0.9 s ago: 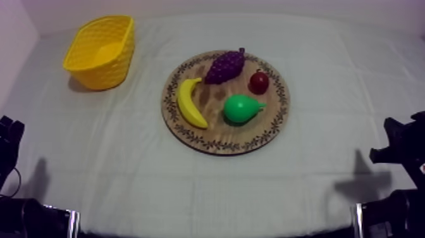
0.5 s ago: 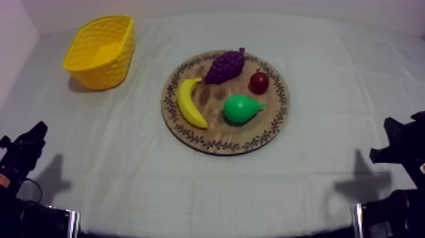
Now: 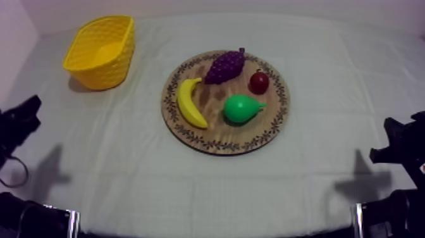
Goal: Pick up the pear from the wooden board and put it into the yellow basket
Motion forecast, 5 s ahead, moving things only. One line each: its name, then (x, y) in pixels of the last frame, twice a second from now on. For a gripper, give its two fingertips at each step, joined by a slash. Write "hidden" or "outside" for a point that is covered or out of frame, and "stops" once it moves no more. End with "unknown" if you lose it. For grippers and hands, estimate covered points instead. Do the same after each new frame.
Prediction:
green pear: (242, 108) (242, 108) (242, 108) (242, 108) (242, 108) (242, 108) (242, 108) hidden (235, 72) (141, 9) (86, 27)
robot's left gripper: (40, 102)/(40, 102) (69, 25)/(69, 25) (162, 13)/(163, 13) (206, 72)/(206, 72) (201, 81)/(221, 105) (208, 79)/(234, 108) (221, 84)/(246, 110) (221, 96)/(241, 117) (212, 75)/(234, 93) (125, 20)/(152, 27) (73, 41)/(98, 41)

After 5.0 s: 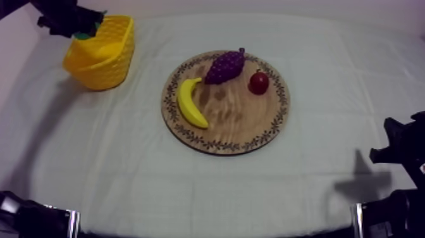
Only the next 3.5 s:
green pear: (86, 27) (90, 37) (101, 44) (113, 52) stops
robot's left gripper: (73, 41)/(98, 41) (81, 50)/(104, 50) (92, 60)/(114, 59) (86, 54)/(108, 53) (71, 57)/(72, 56) (42, 107)/(42, 107) (46, 132)/(46, 132) (46, 126)/(46, 126)

